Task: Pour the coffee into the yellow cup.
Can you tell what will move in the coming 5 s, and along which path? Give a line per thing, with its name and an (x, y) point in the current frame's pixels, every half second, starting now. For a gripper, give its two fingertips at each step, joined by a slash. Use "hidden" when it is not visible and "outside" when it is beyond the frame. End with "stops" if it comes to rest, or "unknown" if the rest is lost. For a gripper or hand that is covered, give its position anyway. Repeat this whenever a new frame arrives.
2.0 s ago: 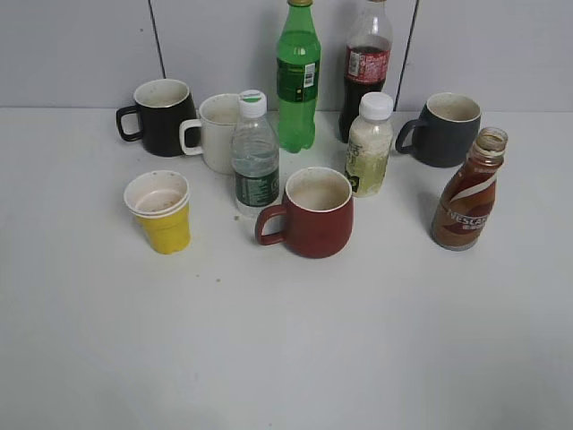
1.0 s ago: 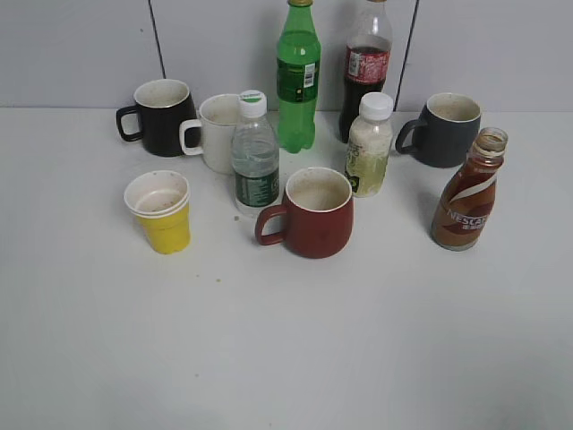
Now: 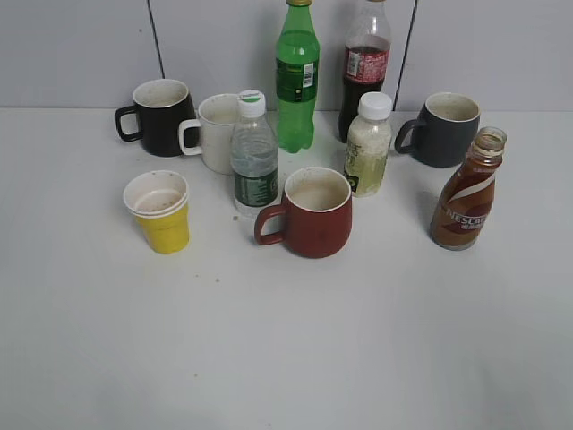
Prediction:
yellow paper cup: (159, 211) (159, 211) (159, 211) (159, 211) (159, 211) (160, 210) (164, 201) (169, 195) (172, 190) (176, 183) (192, 195)
brown Nescafe coffee bottle: (468, 191) (468, 191) (468, 191) (468, 191) (468, 191) (468, 191) (468, 191) (468, 191) (468, 191) (469, 189) (469, 176)
robot's left gripper: outside outside outside (45, 221)/(66, 225) (104, 224)/(136, 242) (136, 221)/(166, 243) (159, 201)/(186, 223) (183, 190)/(208, 212) (186, 190)/(204, 206) (192, 180)/(208, 196) (206, 200)/(219, 216)
robot's right gripper: outside outside (561, 48)/outside (485, 147)/(530, 135) (458, 226)/(497, 214) (457, 228)/(496, 217) (454, 212)/(492, 201) (460, 210)/(499, 200) (446, 210)/(497, 201) (435, 204)/(481, 200) (434, 196)/(471, 194)

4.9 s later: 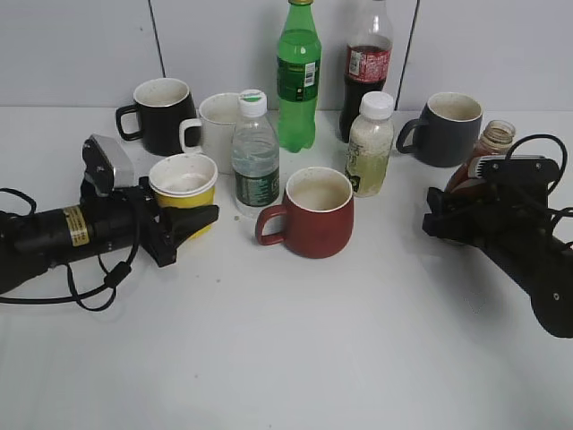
yellow paper cup: (185, 195) (212, 194) (234, 194) (252, 196) (269, 198) (286, 198) (288, 205) (288, 208) (288, 210) (288, 217) (285, 216)
brown Nescafe coffee bottle: (471, 185) (462, 145) (435, 123) (394, 116) (353, 108) (347, 114) (345, 115) stops
robot's left gripper: (204, 195)/(217, 212) (219, 189)/(231, 207) (271, 207)/(281, 230) (275, 193)/(285, 216) (291, 199)/(302, 222) (308, 199)/(319, 225) (309, 209)/(318, 235) (308, 211)/(318, 238) (308, 212)/(318, 239) (308, 220)/(317, 248) (302, 215)/(311, 243)
robot's right gripper: (434, 196)/(471, 194) (419, 175)/(456, 166) (374, 139)/(408, 113) (329, 118)/(355, 79) (320, 128)/(336, 83) (324, 129)/(331, 82) (326, 129)/(329, 82) (327, 129)/(328, 82) (327, 126)/(326, 80) stops

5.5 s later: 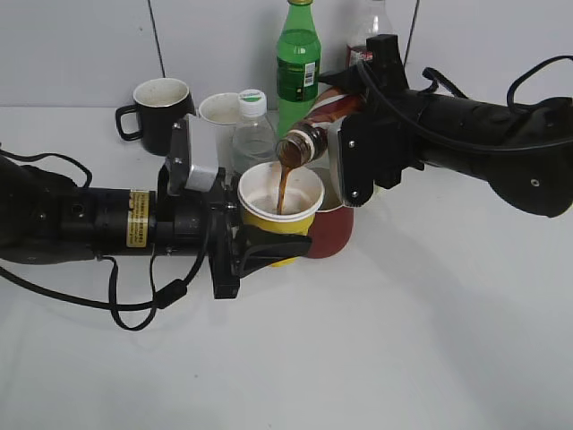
yellow paper cup: (280, 213) (281, 215) (281, 217) (280, 210) (232, 181) (193, 165) (182, 179) (184, 184) (188, 186) (191, 192) (192, 194)
brown Nescafe coffee bottle: (340, 115) (341, 114) (341, 113) (345, 110) (384, 98) (432, 104) (459, 144) (457, 151) (457, 151) (453, 160) (451, 170)
robot's left gripper: (301, 216)/(309, 244) (302, 221)/(309, 250) (302, 221)/(309, 251) (301, 215)/(309, 243) (267, 182)/(279, 204) (205, 161)/(220, 178) (197, 180)/(213, 193) (200, 186)/(217, 197) (204, 189)/(221, 200) (203, 201)/(224, 217) (196, 207)/(218, 224)
robot's right gripper: (329, 122)/(325, 77) (329, 122)/(325, 77) (329, 121)/(325, 77) (326, 121)/(332, 74) (355, 86)/(391, 56) (423, 135)/(464, 123) (425, 161)/(464, 152) (423, 167)/(462, 159) (423, 167)/(462, 159) (423, 167)/(461, 160) (419, 189)/(456, 183)

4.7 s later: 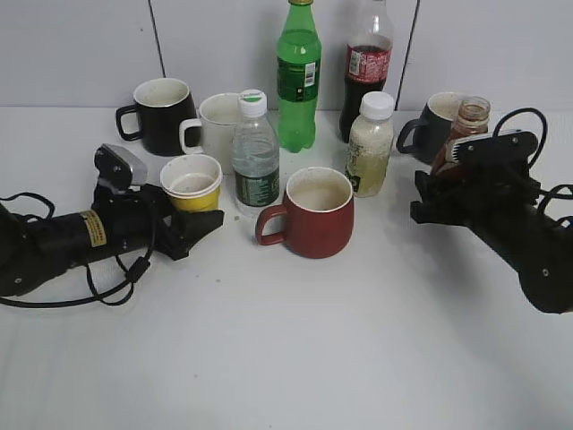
brown Nescafe coffee bottle: (452, 163) (450, 174) (448, 179) stops
robot's left gripper: (201, 201)/(223, 218) (196, 207)/(219, 225) (176, 214)/(204, 235) (142, 228)/(173, 247) (82, 236)/(128, 244) outside/(30, 223) outside stops
robot's right gripper: (421, 178)/(459, 170) (418, 188)/(454, 182) (412, 186)/(456, 179) (421, 216)/(466, 208) (441, 250)/(488, 243) (522, 232)/outside outside outside stops

